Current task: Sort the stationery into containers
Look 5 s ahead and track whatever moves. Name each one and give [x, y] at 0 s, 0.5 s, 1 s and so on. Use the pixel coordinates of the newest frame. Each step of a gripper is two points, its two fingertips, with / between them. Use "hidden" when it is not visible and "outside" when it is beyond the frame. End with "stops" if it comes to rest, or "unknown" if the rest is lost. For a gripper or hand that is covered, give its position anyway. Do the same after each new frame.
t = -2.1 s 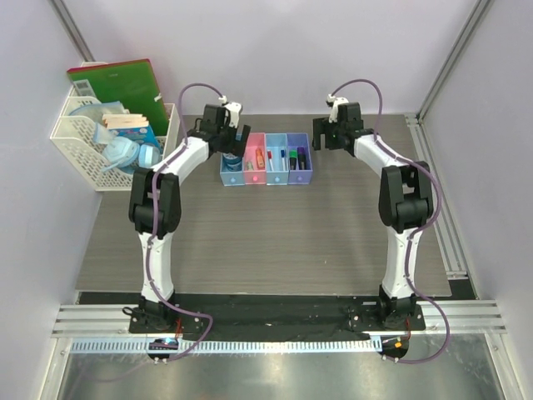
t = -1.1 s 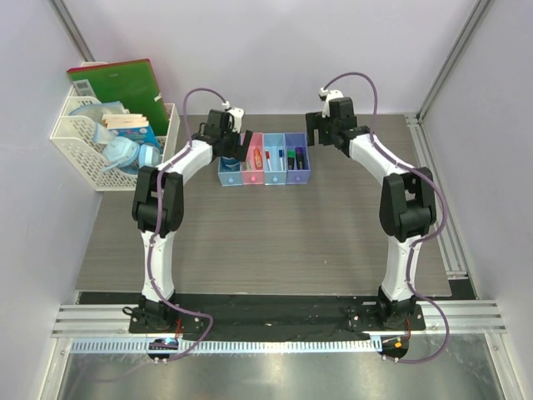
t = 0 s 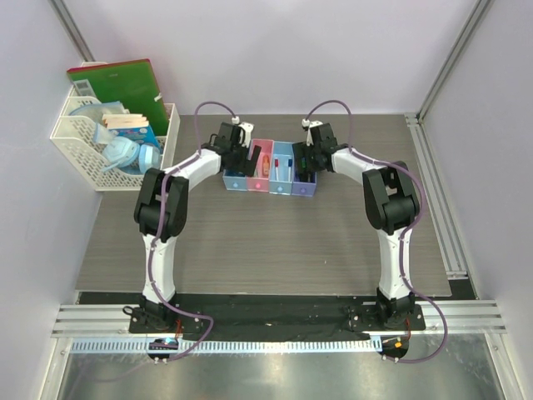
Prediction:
blue bin holding round tub: [236, 165] [238, 175] [239, 182] [240, 186] [240, 188] [240, 188] [240, 189] [240, 190] [236, 188] [231, 188] [231, 188]
pink bin: [260, 166] [261, 175] [263, 182] [265, 186] [265, 188] [264, 188] [264, 189] [264, 190] [260, 188] [255, 187] [254, 187]
light blue pen bin: [282, 168] [284, 177] [286, 183] [287, 186] [287, 188] [287, 190] [288, 191] [287, 190] [283, 189] [279, 188] [277, 188]
purple bin: [305, 170] [307, 178] [310, 184] [311, 186] [311, 189] [311, 192] [312, 192] [311, 191] [307, 190] [303, 188] [301, 188]
round blue patterned tub: [236, 162] [238, 172] [240, 179] [241, 184] [241, 186] [241, 186] [241, 187] [241, 187] [237, 186] [232, 185] [231, 185]
small orange stationery item: [266, 165] [267, 174] [269, 181] [270, 184] [270, 186] [270, 188] [270, 188] [269, 188] [265, 187] [261, 185] [260, 185]
small pale green stationery item: [255, 172] [257, 182] [258, 188] [260, 192] [260, 195] [259, 196] [259, 197] [258, 196] [255, 196] [250, 194] [249, 194]
red-capped white marker: [277, 170] [278, 179] [280, 186] [281, 189] [281, 191] [281, 193] [281, 193] [281, 193] [277, 192] [273, 190] [272, 190]
blue-capped white marker: [290, 170] [291, 179] [293, 185] [294, 188] [294, 190] [294, 192] [294, 193] [294, 192] [290, 191] [286, 190] [285, 190]
green-capped black highlighter: [301, 169] [305, 177] [306, 183] [306, 185] [306, 187] [306, 188] [306, 188] [305, 188] [301, 187] [297, 186] [296, 186]
purple-capped black highlighter: [309, 170] [311, 178] [313, 185] [314, 187] [314, 190] [314, 192] [314, 192] [314, 191] [310, 190] [306, 189] [305, 189]
robot's left gripper: [232, 165]/[254, 172] [232, 176]/[255, 184] [233, 184]/[257, 192] [234, 189]/[258, 197] [233, 191]/[257, 200] [232, 188]/[256, 198] [232, 189]/[257, 199] [233, 189]/[259, 195] [228, 186]/[254, 189] [224, 184]/[250, 184] [223, 181]/[249, 181]

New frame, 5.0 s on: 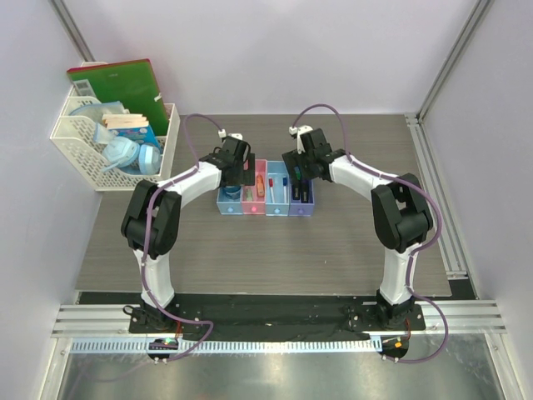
robot's left gripper: [223, 181]/[249, 181] [219, 178]/[246, 178] [218, 173]/[244, 173] [220, 168]/[247, 169] [210, 164]/[238, 164] [204, 153]/[233, 154] [171, 166]/[199, 168] [163, 182]/[190, 184] stops
robot's right gripper: [293, 178]/[315, 169] [294, 179]/[317, 170] [299, 178]/[322, 169] [308, 175]/[332, 168] [314, 173]/[339, 166] [317, 157]/[344, 150] [349, 170]/[379, 161] [360, 180]/[391, 175] stops

